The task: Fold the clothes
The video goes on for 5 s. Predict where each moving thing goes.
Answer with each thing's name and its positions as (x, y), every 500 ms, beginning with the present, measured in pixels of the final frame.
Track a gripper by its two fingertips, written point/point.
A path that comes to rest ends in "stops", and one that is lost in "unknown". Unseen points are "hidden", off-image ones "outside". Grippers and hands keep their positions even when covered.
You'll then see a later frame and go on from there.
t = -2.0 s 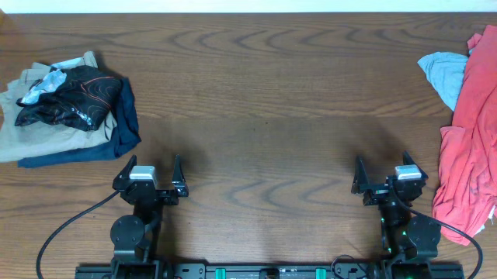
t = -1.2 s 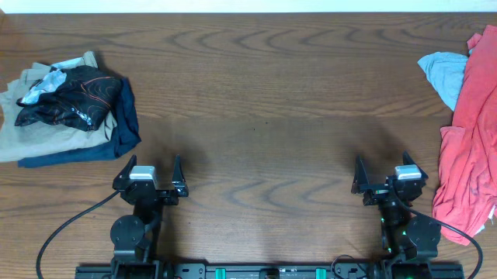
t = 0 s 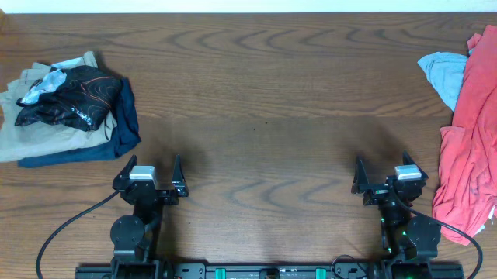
red soccer T-shirt: (475, 143) (475, 143) (475, 143) (475, 143) (475, 143) (475, 143) (475, 143) (475, 143) (475, 143) (478, 134) (476, 120)
robot's left gripper: (137, 157)/(178, 157) (137, 157)/(178, 157) (137, 157)/(178, 157) (137, 157)/(177, 157) (143, 164)/(182, 163) (151, 163)/(189, 161) (157, 170)/(194, 166) stops
robot's right gripper: (358, 157)/(401, 153) (358, 157)/(401, 153) (361, 156)/(404, 153) (366, 155)/(409, 155) (372, 159)/(416, 162) (374, 149)/(417, 154) (406, 132)/(441, 143) (438, 149)/(454, 159) (446, 159)/(446, 159) outside outside

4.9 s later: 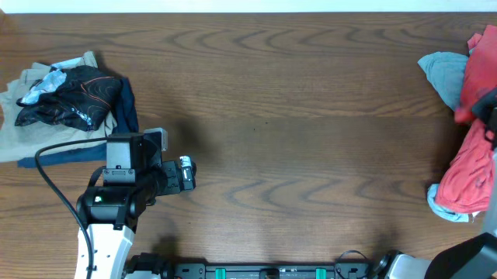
red soccer T-shirt: (478, 129) (472, 87) (412, 118) (392, 125) (382, 131) (374, 137) (371, 135) (368, 131) (365, 127) (331, 118) (294, 112)
light blue garment: (464, 130) (463, 143) (452, 161) (440, 161) (437, 161) (437, 161) (436, 162) (434, 163) (433, 164) (416, 169) (400, 166)
robot's left gripper: (158, 170)/(194, 166) (158, 170)/(194, 166) (158, 170)/(194, 166) (158, 167)/(194, 163) (158, 166)/(194, 160) (182, 164)/(213, 151) (243, 170)/(274, 163) (300, 163)/(313, 160) (263, 126)/(264, 125) (201, 97)/(202, 96) (145, 84)/(145, 83)
robot's right gripper: outside (456, 28)/(456, 28) (384, 62)/(384, 62) (333, 109)/(333, 109) (294, 107)/(313, 96) (368, 110)/(413, 112) (384, 115)/(429, 123) (385, 118)/(429, 126) (407, 128)/(431, 134) (393, 158)/(393, 158) (376, 173)/(376, 173)

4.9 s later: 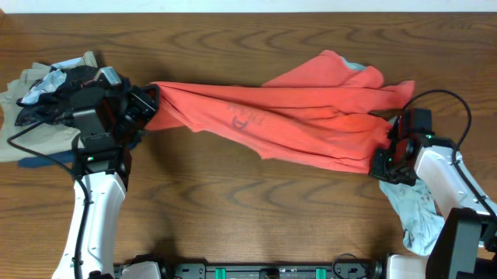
red soccer T-shirt: (301, 112) (266, 112) (250, 122) (254, 122) (269, 125) (288, 130) (302, 135) (292, 136) (275, 143) stops
light blue garment: (402, 170) (391, 147) (392, 149) (396, 148) (407, 150) (421, 155) (429, 159) (438, 165) (443, 153) (440, 150) (434, 150)
robot's left gripper: (152, 86)/(153, 86) (118, 81)/(118, 81) (119, 93)/(126, 87) (174, 147)/(201, 133) (222, 172)/(253, 163) (265, 163)/(293, 156) (289, 175)/(299, 173) (229, 153)/(229, 153) (174, 163)/(175, 163) (173, 171)/(177, 169) (172, 172)/(178, 168)
robot's right gripper: (378, 173)/(378, 173) (410, 174)/(410, 174) (416, 134)/(424, 142) (357, 128)/(376, 129) (365, 135)/(366, 135) (436, 172)/(436, 172) (435, 171)/(435, 171) (436, 172)/(436, 172) (462, 161)/(463, 163) (422, 129)/(433, 135) (399, 120)/(404, 121)

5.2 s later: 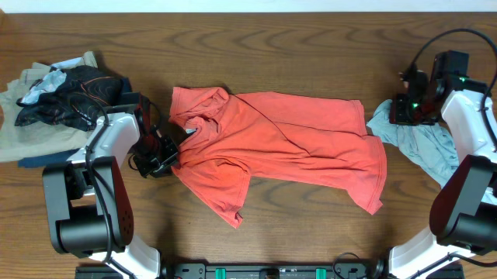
red soccer T-shirt: (272, 144) (272, 144) (272, 144) (272, 144) (272, 144) (272, 144) (272, 144) (273, 144) (273, 144) (283, 143) (308, 138)
light blue garment: (432, 150) (454, 160) (476, 170) (481, 167) stops
robot's left gripper: (172, 172)/(178, 168) (171, 172)/(178, 168) (171, 172)/(178, 168) (169, 174)/(180, 166) (166, 185)/(184, 173) (195, 184)/(214, 176) (201, 189)/(210, 187) (200, 188)/(214, 184) (200, 188)/(216, 183) (199, 187)/(221, 180) (198, 187)/(223, 179)
robot's right gripper: (389, 115)/(389, 115) (373, 125)/(373, 125) (424, 134)/(431, 136) (430, 121)/(443, 129) (377, 157)/(391, 165) (369, 166)/(380, 172) (374, 140)/(385, 145) (346, 124)/(349, 124) (331, 138)/(332, 138) (354, 104)/(356, 104) (391, 88)/(396, 89)

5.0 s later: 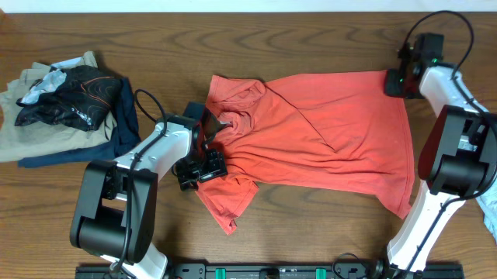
red soccer T-shirt: (308, 138) (308, 138) (302, 140) (294, 143) (294, 143) (294, 143) (291, 140) (283, 129) stops
robot's left gripper: (198, 187)/(223, 179) (203, 185)/(209, 183) (191, 185)/(192, 185) (183, 176)/(184, 175) (185, 176)/(185, 176) (185, 176)/(185, 176) (185, 176)/(186, 175) (186, 163)/(187, 163) (186, 163)/(187, 163) (186, 163)/(187, 163) (185, 167)/(188, 166)
robot's right gripper: (391, 88)/(396, 89) (402, 107)/(402, 107) (405, 121)/(406, 121) (384, 169)/(392, 173) (379, 177)/(402, 190) (385, 174)/(397, 180) (398, 125)/(398, 125) (385, 125)/(404, 135) (377, 147)/(390, 153) (374, 143)/(382, 147) (379, 155)/(379, 155)

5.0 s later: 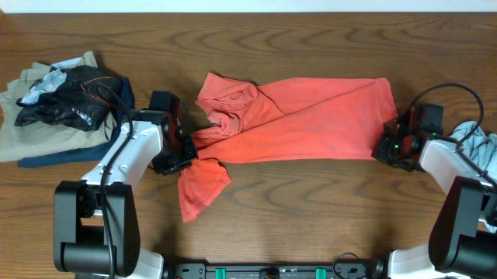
red soccer T-shirt: (284, 130) (300, 143) (306, 146) (307, 146) (306, 140) (297, 126) (271, 118) (276, 112) (280, 71) (276, 29) (287, 40)
robot's left gripper: (185, 167)/(188, 166) (174, 182)/(196, 174) (185, 173)/(206, 166) (209, 174)/(214, 172) (200, 160)/(201, 159) (166, 107)/(167, 107) (113, 76)/(114, 75) (108, 49)/(109, 49) outside outside (170, 84)/(171, 83)
robot's right gripper: (379, 155)/(379, 155) (412, 178)/(412, 178) (417, 181)/(417, 181) (417, 181)/(417, 181) (414, 175)/(414, 175) (456, 132)/(456, 132) outside outside outside outside (472, 83)/(472, 83)

